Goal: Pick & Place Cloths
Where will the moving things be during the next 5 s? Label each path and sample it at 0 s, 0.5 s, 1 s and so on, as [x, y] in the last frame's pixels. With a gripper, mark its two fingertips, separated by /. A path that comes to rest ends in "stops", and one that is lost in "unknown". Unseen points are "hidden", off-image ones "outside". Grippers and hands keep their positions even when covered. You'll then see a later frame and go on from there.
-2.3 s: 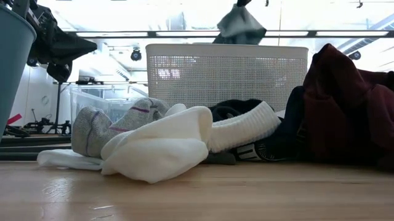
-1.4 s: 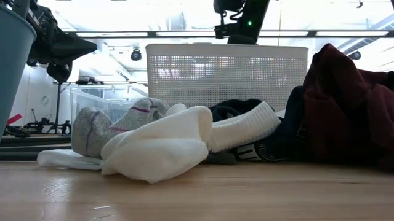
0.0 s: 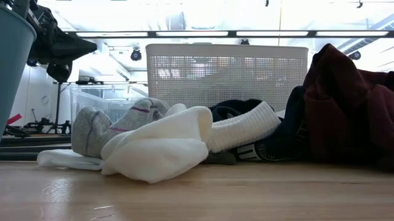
robot's left gripper: [94, 51]/[94, 50] [94, 51]/[94, 50] [94, 51]/[94, 50] [94, 51]/[94, 50] [94, 51]/[94, 50] [94, 51]/[94, 51] [94, 51]/[94, 51] [94, 51]/[94, 51] [94, 51]/[94, 51] [94, 51]/[94, 51] [86, 5]/[86, 4]
robot's right gripper: outside outside outside [310, 18]/[310, 18] [324, 22]/[324, 22] [316, 40]/[316, 40] [316, 21]/[316, 21] [318, 11]/[318, 11] stops

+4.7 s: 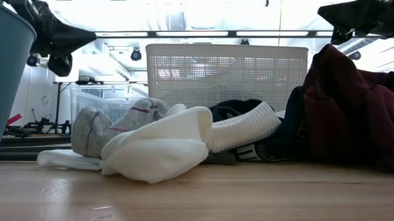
grey sock with purple stripes: [119, 128] [119, 128] [119, 128] [119, 128] [120, 128] [119, 130] [114, 134] [112, 127] [105, 101] [98, 75] [129, 38]
robot's left gripper: [94, 39]/[94, 38] outside [118, 14]/[117, 13] [147, 17]/[140, 6] [159, 73]/[147, 66] [161, 107]/[151, 108] [153, 109]/[149, 110] [148, 99]/[148, 99] [127, 65]/[127, 65] [116, 42]/[116, 42] [131, 11]/[131, 11]

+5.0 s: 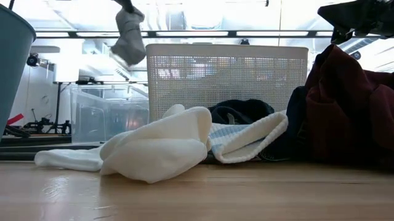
grey sock with purple stripes: [129, 38] [123, 42] [111, 69] [109, 86] [111, 133] stops
white sock with blue stripes: [199, 134] [199, 134] [199, 134] [199, 134] [199, 134] [199, 134] [199, 134] [199, 134] [199, 134] [198, 134] [202, 126]
robot's left gripper: [131, 11]/[131, 11] [123, 22]/[123, 22] [117, 54]/[117, 54] [115, 69]/[116, 69] [117, 65]/[119, 71] [137, 35]/[140, 40] outside [195, 63]/[191, 68] [208, 119]/[203, 130] [214, 131]/[212, 140] [215, 112]/[215, 113]

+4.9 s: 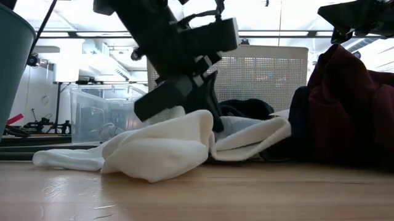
white sock with blue stripes: [202, 134] [203, 95] [158, 58] [121, 28] [108, 17] [108, 34] [111, 86] [119, 97] [117, 120] [114, 133] [114, 133]
robot's left gripper: [219, 122]/[218, 123] [191, 27]/[191, 27] outside outside outside outside [113, 41]/[114, 42] [120, 60]/[122, 62] [121, 52]/[127, 56] [134, 40]/[134, 36] [143, 32]/[134, 21]

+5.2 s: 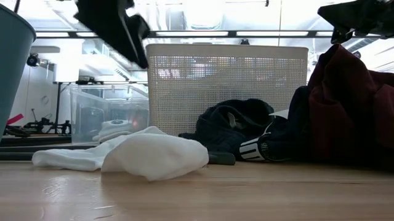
plain white sock: [129, 155] [129, 155] [128, 155] [126, 155] [117, 125] [107, 95] [118, 53] [126, 21] [117, 22] [109, 72] [120, 116]
blue-grey bucket: [11, 64] [11, 64] [11, 64] [11, 64] [8, 61] [5, 58] stops
robot's left gripper: [144, 66]/[135, 59] [144, 127]/[135, 130] [138, 145]/[128, 151] [133, 145]/[132, 145] [125, 79]/[125, 79] [108, 42]/[107, 42] outside outside outside [107, 47]/[108, 47] [115, 62]/[117, 67]

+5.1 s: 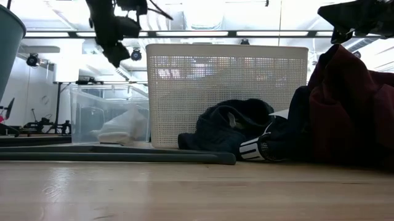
maroon garment: [354, 112] [354, 112] [354, 112] [354, 112] [354, 112] [354, 112] [354, 112] [354, 112] [354, 112] [346, 104] [339, 97]
robot's left gripper: [115, 58]/[118, 64] [141, 35]/[146, 37] outside [190, 2]/outside outside outside outside [81, 3]/outside [81, 1]/outside [81, 5]/outside [82, 7]/outside
robot's right gripper: [318, 12]/[318, 12] [318, 12]/[318, 12] [318, 12]/[318, 12] [318, 12]/[318, 12] [318, 11]/[318, 11] [318, 1]/[318, 1] [308, 1]/[308, 1] outside [349, 39]/[333, 48] [359, 76]/[335, 76] [320, 62]/[320, 62]

